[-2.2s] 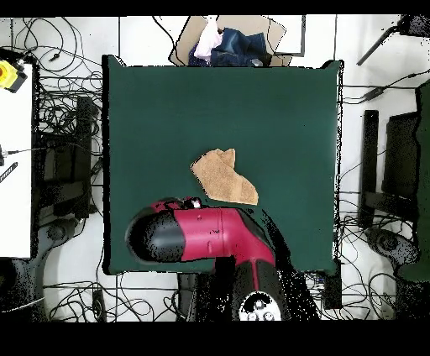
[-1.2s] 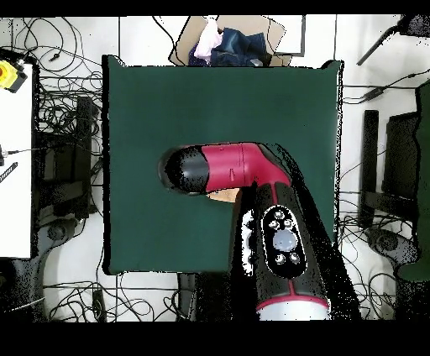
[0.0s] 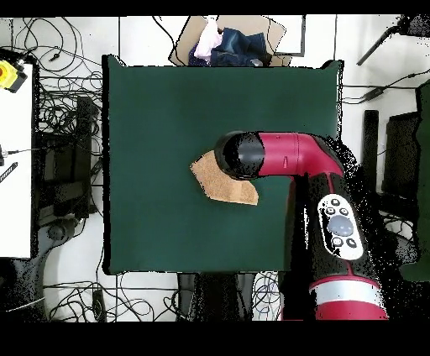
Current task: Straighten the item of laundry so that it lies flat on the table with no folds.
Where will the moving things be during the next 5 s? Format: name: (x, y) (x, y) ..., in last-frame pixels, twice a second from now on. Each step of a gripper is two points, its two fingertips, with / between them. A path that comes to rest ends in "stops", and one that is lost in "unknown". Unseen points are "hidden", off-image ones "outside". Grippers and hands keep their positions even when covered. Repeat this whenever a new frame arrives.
gripper: (239, 152)/(253, 150) (238, 160)/(250, 157) (228, 153)/(240, 149) (221, 134)/(232, 130) (220, 127)/(232, 123) (221, 127)/(232, 123) (215, 131)/(226, 127) (213, 142)/(224, 138) (222, 147)/(233, 143) (224, 143)/(234, 139) (224, 141)/(235, 137)

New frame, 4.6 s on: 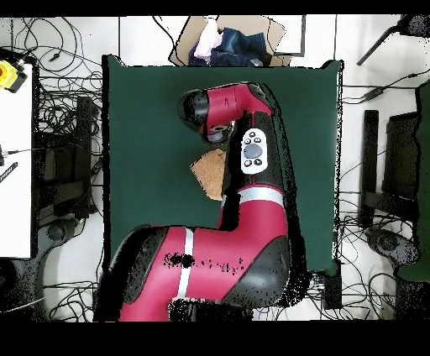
gripper: (224, 141)/(234, 138) (225, 140)/(235, 137) (226, 140)/(236, 136) (231, 138)/(242, 135) (259, 143)/(271, 141) (273, 152)/(286, 151) (268, 156)/(280, 154) (261, 155)/(273, 152) (265, 157)/(277, 153) (265, 157)/(276, 152) (266, 153)/(278, 148)

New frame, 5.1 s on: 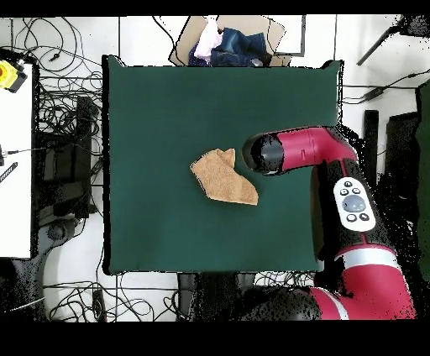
gripper: (267, 153)/(278, 147) (259, 152)/(271, 148) (253, 153)/(265, 148) (253, 153)/(265, 148) (252, 154)/(264, 149) (251, 156)/(262, 151) (248, 161)/(259, 156) (245, 159)/(254, 152) (239, 143)/(246, 134) (244, 139)/(251, 130) (254, 140)/(262, 132)

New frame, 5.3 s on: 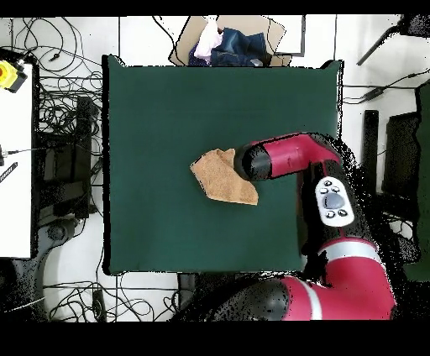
gripper: (263, 156)/(273, 150) (263, 181)/(274, 175) (256, 182)/(267, 175) (237, 173)/(247, 167) (215, 161)/(226, 156) (212, 163)/(223, 158) (209, 164)/(220, 159) (207, 166)/(216, 160) (205, 164)/(215, 158) stops

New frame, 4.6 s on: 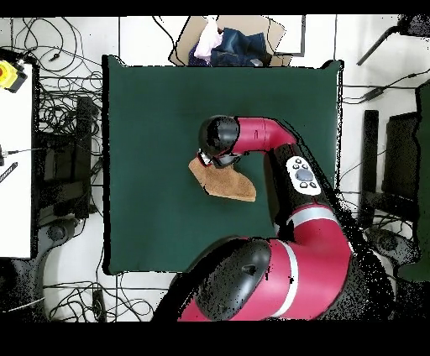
tan towel: (221, 175) (221, 175) (221, 175) (222, 174) (223, 173) (223, 173) (232, 170) (240, 168) (243, 166) (242, 165) (238, 158)
gripper: (205, 163)/(215, 157) (205, 163)/(215, 157) (206, 163)/(215, 157) (205, 163)/(215, 157) (208, 161)/(211, 159) (208, 161)/(211, 159) (213, 162)/(216, 160) (223, 153)/(226, 150) (227, 152)/(230, 149) (226, 152)/(229, 150) (229, 149)/(232, 146)

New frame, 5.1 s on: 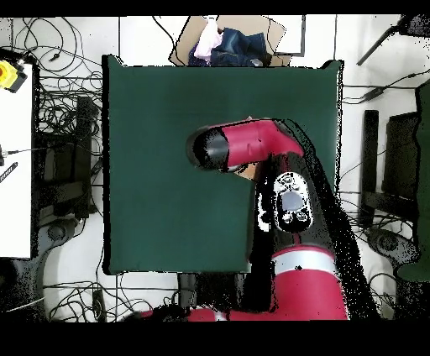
tan towel: (237, 156) (234, 157) (234, 162) (252, 167) (268, 170) stops
gripper: (231, 148)/(234, 145) (216, 152)/(218, 149) (211, 166)/(213, 163) (235, 175)/(237, 172) (251, 177)/(252, 175) (257, 183)/(263, 175) (261, 183)/(266, 175) (262, 177)/(269, 170) (285, 179)/(298, 176) (276, 156)/(289, 151) (260, 139)/(272, 133)

